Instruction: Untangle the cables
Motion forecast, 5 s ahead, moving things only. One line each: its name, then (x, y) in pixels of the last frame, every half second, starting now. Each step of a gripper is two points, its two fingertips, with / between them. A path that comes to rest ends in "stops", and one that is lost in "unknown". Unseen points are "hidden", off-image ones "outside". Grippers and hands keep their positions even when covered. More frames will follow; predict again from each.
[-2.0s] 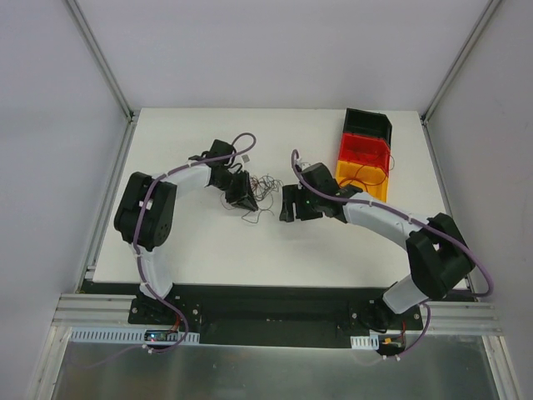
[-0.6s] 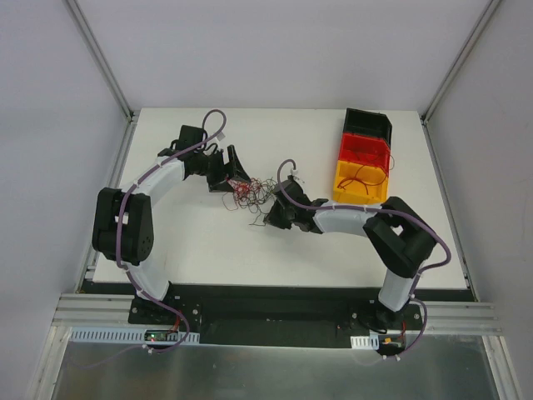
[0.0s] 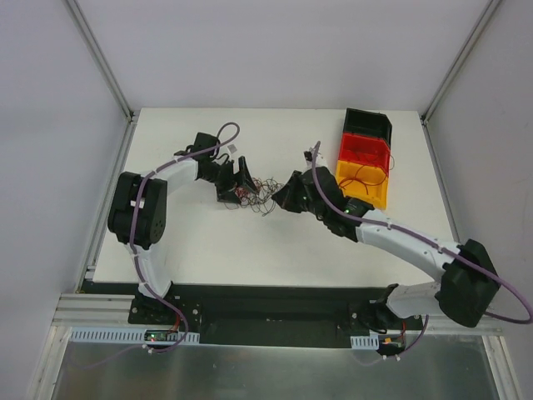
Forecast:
red cable: (242, 193) (242, 192) (242, 192) (242, 191) (240, 188) (239, 187) (222, 182) (197, 178) (191, 178) (197, 181) (215, 190)
brown cable: (261, 195) (261, 197) (260, 196) (259, 194) (257, 182) (273, 156) (277, 128) (281, 119) (291, 141) (267, 205) (275, 227)
short black cable: (261, 193) (261, 193) (260, 193) (259, 192) (256, 191) (253, 184) (239, 170) (227, 159) (236, 166) (241, 209) (253, 222)
long black cable: (260, 193) (261, 193) (260, 193) (258, 193) (254, 191) (248, 187) (228, 178) (202, 173) (201, 174) (210, 192) (224, 200)
robot's left gripper: (242, 200)/(258, 191) (239, 201)/(256, 193) (234, 197)/(255, 191) (234, 201)/(254, 195) (235, 199)/(251, 195) (224, 193)/(239, 188) (204, 189)/(219, 182) (168, 188)/(181, 177) (170, 186)/(180, 173) (189, 171)/(202, 157) (223, 174)/(242, 169)
robot's right gripper: (273, 196)/(273, 196) (321, 161)/(322, 161) (271, 208)/(293, 211) (262, 213)/(277, 220) (260, 203)/(260, 203) (307, 97)/(307, 97) (334, 32)/(334, 32) (366, 14)/(366, 14) (416, 38)/(416, 38) (309, 170)/(309, 170) (344, 230)/(346, 230)

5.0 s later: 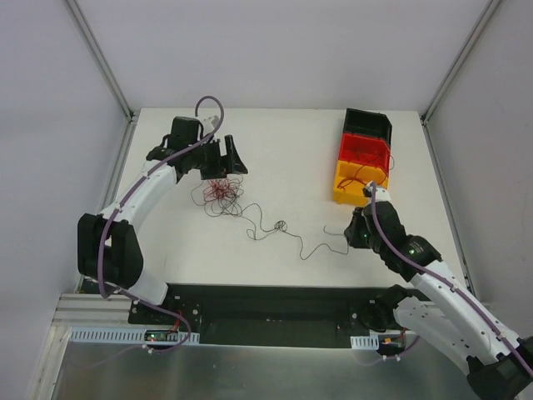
red cable: (217, 191) (215, 191) (215, 191) (215, 191) (215, 191) (215, 191) (215, 191) (214, 191) (205, 189) (196, 188) (191, 187)
brown cable: (276, 228) (278, 232) (278, 233) (277, 233) (288, 228) (300, 214) (291, 191) (314, 169) (352, 148) (390, 128) (380, 171)
short black cable: (254, 223) (256, 224) (256, 224) (254, 224) (244, 216) (228, 204) (231, 209) (245, 224) (242, 221) (240, 217) (233, 214)
long black cable: (225, 201) (227, 206) (231, 206) (232, 203) (230, 200) (227, 196) (228, 196) (228, 203) (224, 200) (220, 196) (214, 195)
robot's left gripper: (226, 174)/(246, 170) (234, 195)/(249, 196) (269, 235)/(278, 239) (267, 232)/(275, 235) (257, 230)/(258, 230) (206, 175)/(208, 175) (239, 182)/(240, 182) (226, 200)/(239, 197) (248, 202)/(262, 196) (225, 198)/(237, 188) (209, 180)/(228, 170)
robot's right gripper: (345, 232)/(348, 232) (312, 238)/(331, 234) (292, 242)/(301, 241) (286, 242)/(286, 242) (309, 231)/(309, 231) (346, 210)/(346, 210) (335, 181)/(335, 181) (352, 120)/(352, 120) (333, 99)/(333, 99) (419, 57)/(419, 57) (390, 96)/(390, 96)

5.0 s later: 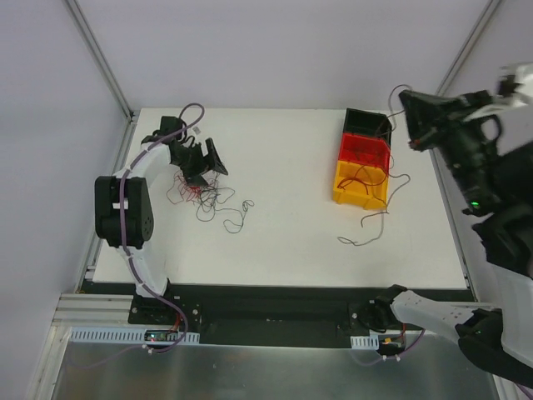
brown cable: (382, 173) (359, 137) (379, 111) (381, 112) (382, 113) (385, 109) (385, 109) (385, 118) (385, 133) (377, 130) (375, 123)
robot's left gripper: (209, 183)/(228, 173) (232, 174)/(253, 171) (234, 174)/(255, 172) (237, 178)/(256, 175) (237, 180)/(257, 176) (236, 180)/(256, 177) (236, 181)/(256, 178) (224, 185)/(248, 183) (211, 178)/(238, 170) (224, 155)/(249, 150) (229, 154)/(252, 152)
robot's right gripper: (401, 89)/(401, 89) (386, 88)/(386, 88) (401, 70)/(401, 70) (404, 78)/(404, 78) (408, 64)/(408, 64) (413, 56)/(413, 56) (410, 71)/(410, 71) (410, 59)/(410, 59) (421, 96)/(421, 96) (406, 92)/(406, 92) (397, 78)/(397, 78)

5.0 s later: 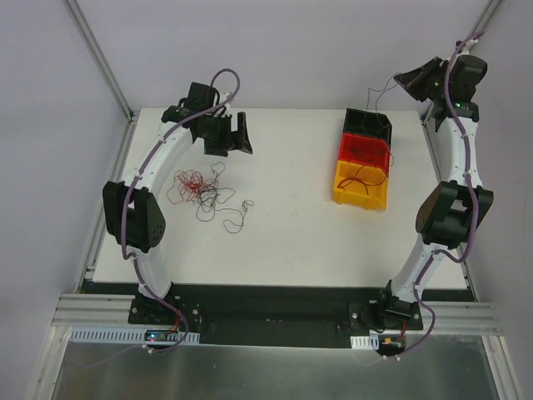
brown cable: (375, 123) (362, 149) (361, 151) (361, 152) (361, 152) (361, 152) (360, 151) (357, 150) stops
black bin: (367, 126) (367, 126) (367, 126) (367, 126) (367, 126) (367, 126) (366, 126) (362, 125) (354, 121) stops
robot's left gripper: (229, 154)/(252, 152) (227, 152)/(250, 150) (212, 161)/(237, 160) (202, 167)/(228, 168) (196, 172)/(224, 173) (196, 176)/(224, 177) (195, 190)/(221, 190) (191, 195)/(218, 195) (198, 185)/(225, 186) (178, 169)/(201, 155) (175, 170)/(194, 156)
robot's right gripper: (397, 78)/(397, 78) (373, 133)/(373, 133) (367, 146)/(367, 146) (365, 157)/(365, 157) (365, 155)/(371, 156) (363, 131)/(382, 136) (336, 133)/(348, 136) (337, 150)/(342, 150) (343, 154)/(343, 154) (346, 151)/(351, 153) (341, 142)/(364, 146)

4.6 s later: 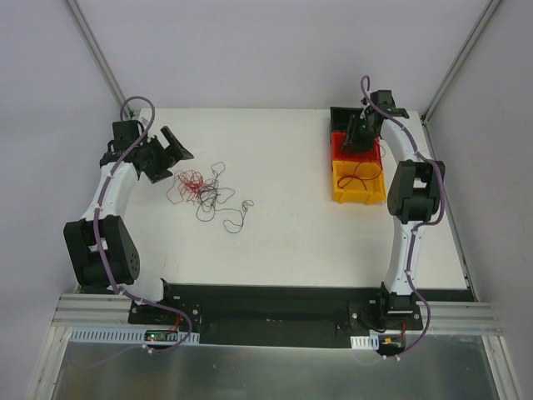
short black cable: (233, 214) (233, 214) (233, 214) (234, 213) (247, 203) (307, 171) (362, 167) (328, 173) (348, 100) (357, 94) (363, 87)
long black cable: (214, 195) (214, 195) (214, 195) (213, 195) (210, 194) (205, 190) stops
robot's left gripper: (173, 172)/(193, 155) (178, 167)/(196, 155) (192, 170)/(210, 161) (215, 190)/(229, 180) (216, 202)/(230, 193) (205, 198)/(219, 188) (201, 194)/(218, 185) (215, 178)/(235, 176) (219, 179)/(237, 177) stops
robot's right gripper: (343, 149)/(352, 152) (328, 138)/(353, 139) (254, 189)/(274, 188) (236, 211)/(245, 211) (257, 189)/(257, 189) (352, 151)/(352, 151) (360, 156)/(360, 156) (342, 128)/(342, 128) (373, 59)/(373, 59) (374, 57)/(374, 57) (383, 45)/(383, 45)

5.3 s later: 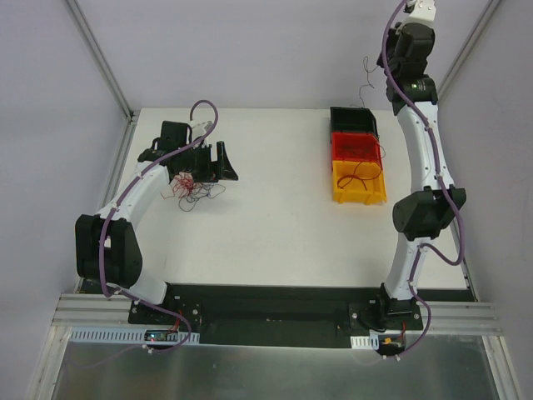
red cable: (182, 185) (182, 185) (182, 185) (182, 185) (184, 183) (190, 189) (195, 189) (196, 188) stops
short black cable: (367, 84) (358, 119) (354, 122) hidden hidden hidden hidden hidden hidden hidden hidden
long black cable: (202, 188) (202, 188) (202, 188) (202, 188) (202, 188) (211, 189) (215, 190) (222, 191) (244, 187) (266, 182) (264, 214)
robot's left gripper: (219, 179)/(238, 177) (219, 178)/(238, 176) (219, 178)/(238, 176) (219, 178)/(238, 176) (177, 176)/(198, 165) (201, 197)/(213, 188) (208, 196)/(219, 187) (209, 197)/(220, 187) (204, 197)/(214, 188) (197, 188)/(209, 180) (234, 172)/(243, 172)
robot's right gripper: (390, 46)/(390, 46) (370, 97)/(370, 97) (359, 123)/(359, 123) (351, 120)/(365, 122) (297, 144)/(317, 144) (248, 206)/(266, 203) (235, 189)/(249, 192) (237, 185)/(237, 185) (260, 162)/(260, 162) (274, 161)/(274, 161) (287, 181)/(287, 181)

